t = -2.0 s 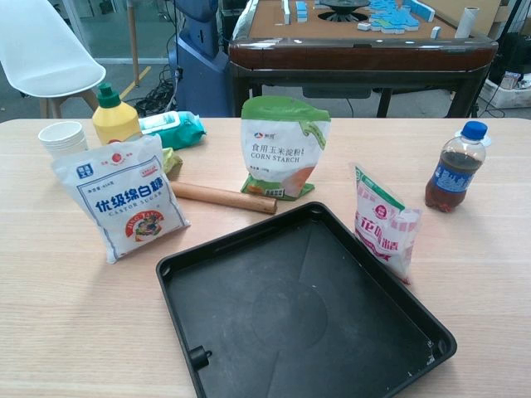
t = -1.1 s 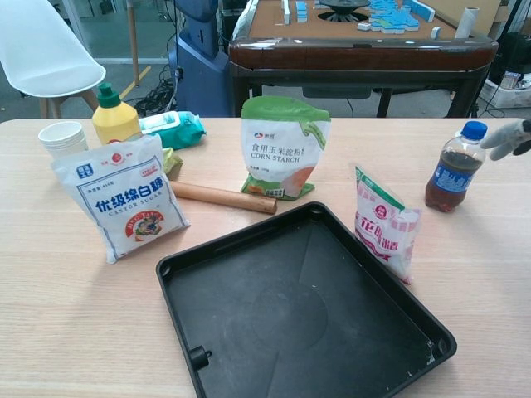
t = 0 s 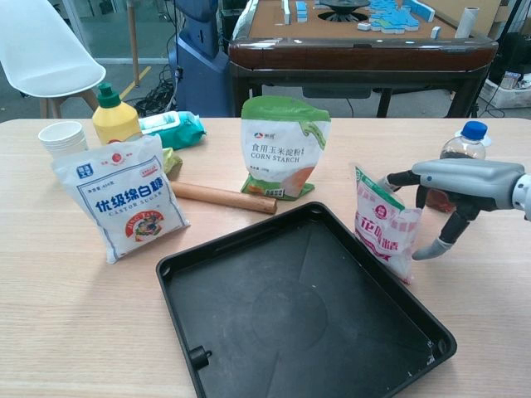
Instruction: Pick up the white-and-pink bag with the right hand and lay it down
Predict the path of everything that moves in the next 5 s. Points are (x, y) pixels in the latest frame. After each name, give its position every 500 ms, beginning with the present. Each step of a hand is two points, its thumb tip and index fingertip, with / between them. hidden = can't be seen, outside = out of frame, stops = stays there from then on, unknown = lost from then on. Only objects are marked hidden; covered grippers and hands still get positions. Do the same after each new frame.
white-and-pink bag: (384, 227) (381, 228) (396, 231) (431, 236) (411, 249) (407, 251) (406, 251) (400, 254) (401, 256) (407, 259) (405, 260)
right robot hand: (413, 256)/(373, 190) (396, 259)/(359, 195) (396, 257)/(383, 197) (422, 260)/(430, 203) (452, 276)/(418, 209) (460, 255)/(407, 193) (437, 261)/(386, 203) (428, 271)/(377, 214) (433, 283)/(382, 219) (444, 292)/(395, 223) (450, 286)/(406, 206)

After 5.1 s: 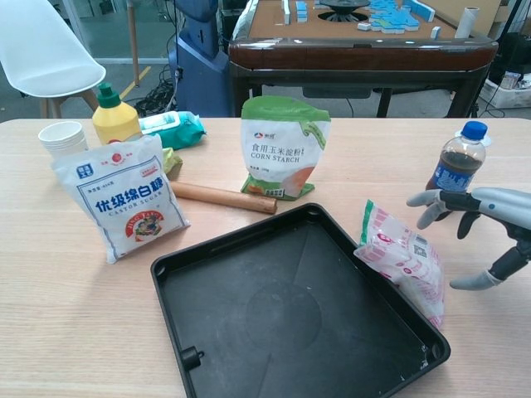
white-and-pink bag: (404, 260) (404, 260) (404, 260) (403, 258) (409, 247) (410, 222) (399, 213) (400, 217) (398, 211) (387, 205) (386, 207)
right robot hand: (451, 284)/(407, 202) (446, 291)/(410, 209) (430, 296)/(399, 215) (420, 292)/(396, 227) (421, 268)/(411, 227) (426, 244)/(406, 203) (421, 233)/(391, 197) (421, 235)/(387, 206) (419, 227)/(383, 200) (410, 218)/(370, 193) (410, 220)/(370, 196)

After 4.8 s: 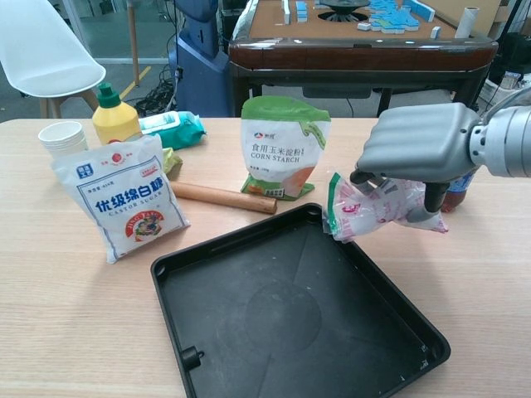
white-and-pink bag: (382, 206) (392, 210) (393, 217) (396, 207) (411, 192) (411, 217) (406, 248) (403, 261) (402, 263) (399, 269) (399, 269)
black square tray: (285, 318) (285, 318) (285, 318) (285, 318) (285, 318) (285, 318) (281, 318) (276, 320) stops
right robot hand: (407, 218)/(367, 194) (414, 223)/(375, 199) (413, 235)/(380, 205) (412, 227)/(391, 190) (427, 219)/(416, 174) (427, 243)/(418, 195) (422, 272)/(410, 225) (421, 277)/(400, 238) (424, 269)/(393, 237) (436, 296)/(379, 214) (469, 243)/(418, 143)

